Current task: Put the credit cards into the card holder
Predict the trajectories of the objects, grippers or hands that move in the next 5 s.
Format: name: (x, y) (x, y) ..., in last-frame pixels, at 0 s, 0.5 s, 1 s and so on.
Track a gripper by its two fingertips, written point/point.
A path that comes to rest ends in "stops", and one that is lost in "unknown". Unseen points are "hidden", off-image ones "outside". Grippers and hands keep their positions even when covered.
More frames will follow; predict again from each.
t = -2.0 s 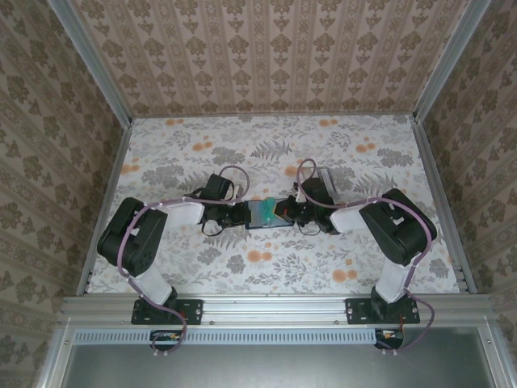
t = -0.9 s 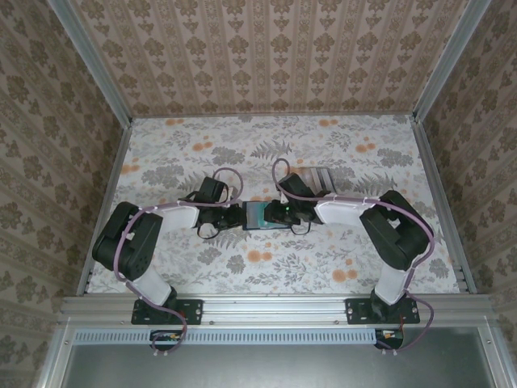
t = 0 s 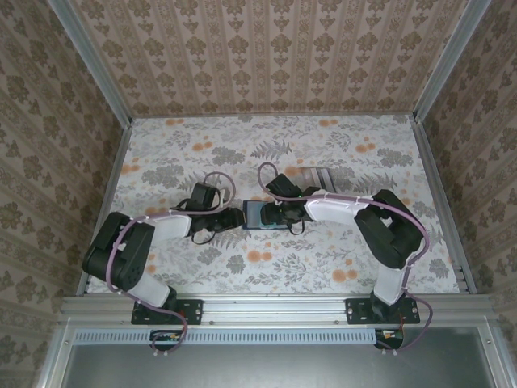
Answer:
robot's left gripper: (236, 223)/(243, 220) (241, 218)/(244, 217) (244, 218)/(245, 217) (244, 218)/(245, 217) (238, 217)/(242, 216) (240, 221)/(244, 220) (242, 221)/(246, 220) (243, 221)/(247, 220) (245, 215)/(249, 215) (244, 211)/(250, 210) (247, 210)/(252, 209)
robot's right gripper: (266, 218)/(280, 217) (259, 215)/(273, 214) (254, 215)/(266, 214) (255, 218)/(268, 216) (270, 222)/(286, 220) (272, 223)/(287, 222) (271, 222)/(283, 221) (268, 222)/(280, 220) (262, 218)/(275, 217) (266, 211)/(274, 213) (262, 203)/(267, 205)

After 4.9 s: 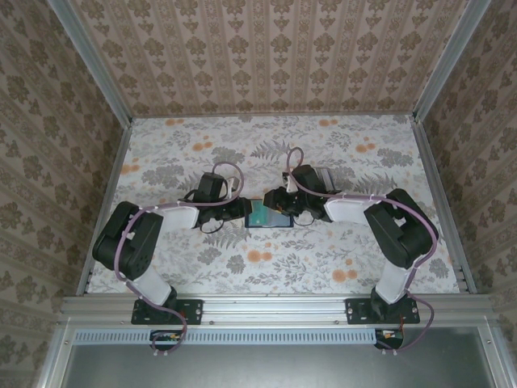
robot's left gripper: (246, 210)/(252, 209) (247, 210)/(252, 209) (253, 210)/(259, 209) (257, 211)/(263, 209) (258, 211)/(263, 209) (259, 209)/(264, 208) (260, 210)/(264, 209) (260, 210)/(264, 209) (260, 210)/(264, 209) (256, 208)/(260, 207) (237, 200)/(242, 198)
robot's right gripper: (263, 203)/(269, 206) (262, 207)/(266, 209) (263, 210)/(271, 213) (264, 212)/(272, 215) (264, 211)/(272, 215) (265, 212)/(274, 215) (265, 214)/(273, 217) (263, 213)/(271, 216) stops

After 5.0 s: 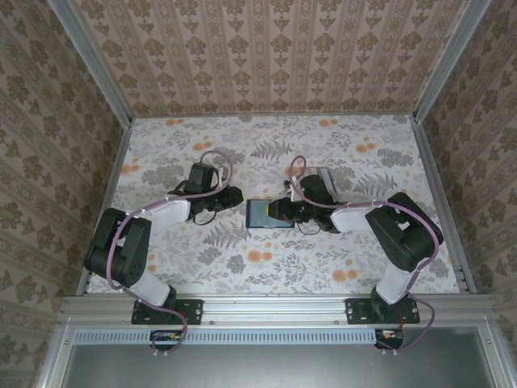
orange credit card: hidden hidden hidden hidden hidden hidden hidden hidden (292, 190) (279, 210) (277, 213)
clear plastic card stand: (317, 182) hidden (322, 183) (322, 183) (325, 183) (330, 182) (334, 182) hidden hidden (337, 178) (337, 178)
robot's left gripper: (237, 200)/(242, 198) (234, 204)/(244, 202) (221, 205)/(246, 203) (218, 204)/(243, 203) (218, 203)/(244, 202) (219, 204)/(245, 203) (221, 205)/(246, 205) (224, 204)/(249, 204) (230, 207)/(254, 207) (234, 213)/(256, 213) (237, 214)/(254, 213)
robot's right gripper: (266, 211)/(270, 213) (283, 175)/(310, 173) (308, 181)/(336, 176) (315, 183)/(342, 177) (323, 178)/(347, 172) (329, 175)/(346, 171) (335, 174)/(339, 173) (333, 170)/(334, 170) (297, 189)/(297, 189) (283, 209)/(283, 210) (283, 211)/(283, 211)

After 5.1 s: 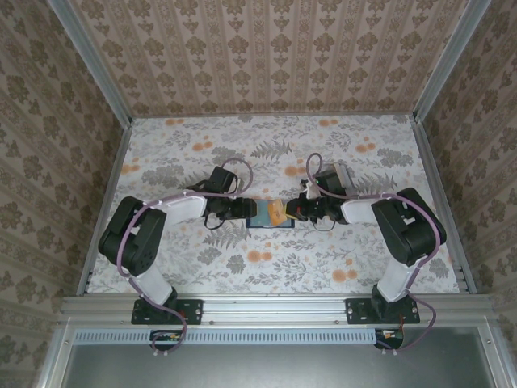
orange credit card: (277, 213) (278, 214) (274, 215) (270, 214) (266, 212) (263, 212) (261, 215) stops
robot's right gripper: (283, 212)/(283, 212) (284, 214)/(284, 214) (281, 214)/(281, 215) (277, 213)/(278, 213) (273, 211)/(274, 211) (271, 214)/(271, 214) (274, 217)/(274, 217) (263, 218)/(264, 218) (264, 217)/(270, 220) (275, 216)/(286, 217) (279, 226)/(291, 227)

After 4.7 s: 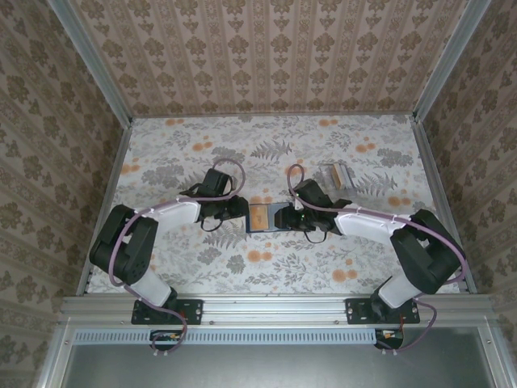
robot's right gripper: (277, 221)/(289, 223) (278, 224)/(288, 225) (279, 224)/(289, 224) (284, 222)/(291, 222) (282, 224)/(287, 224) (278, 224)/(284, 224) (268, 218)/(273, 218) (261, 215)/(266, 216) (254, 215)/(264, 217) (250, 210)/(260, 212) (274, 195)/(287, 194)

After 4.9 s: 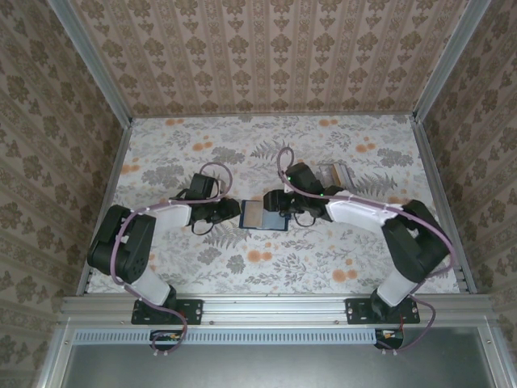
orange credit card: (337, 176) (337, 177) (338, 177) (340, 178) (344, 178) hidden hidden (306, 188) (287, 202) (271, 212) (270, 210)
clear plastic card stand: (337, 178) (338, 178) (338, 178) (340, 178) (347, 178) stops
robot's left gripper: (231, 214)/(239, 211) (237, 211)/(245, 209) (236, 207)/(246, 205) (236, 207)/(245, 206) (236, 208)/(246, 207) (236, 208)/(246, 207) (237, 210)/(247, 208) (242, 212)/(252, 211) (242, 218)/(251, 217) stops
robot's right gripper: (265, 203)/(277, 203) (317, 178)/(335, 177) (335, 178)/(357, 174) (339, 178)/(361, 173) (347, 175)/(362, 172) (349, 174)/(353, 173) (342, 174)/(343, 174) (286, 199)/(286, 200) (276, 214)/(276, 214) (274, 215)/(274, 215) (271, 213)/(271, 213)

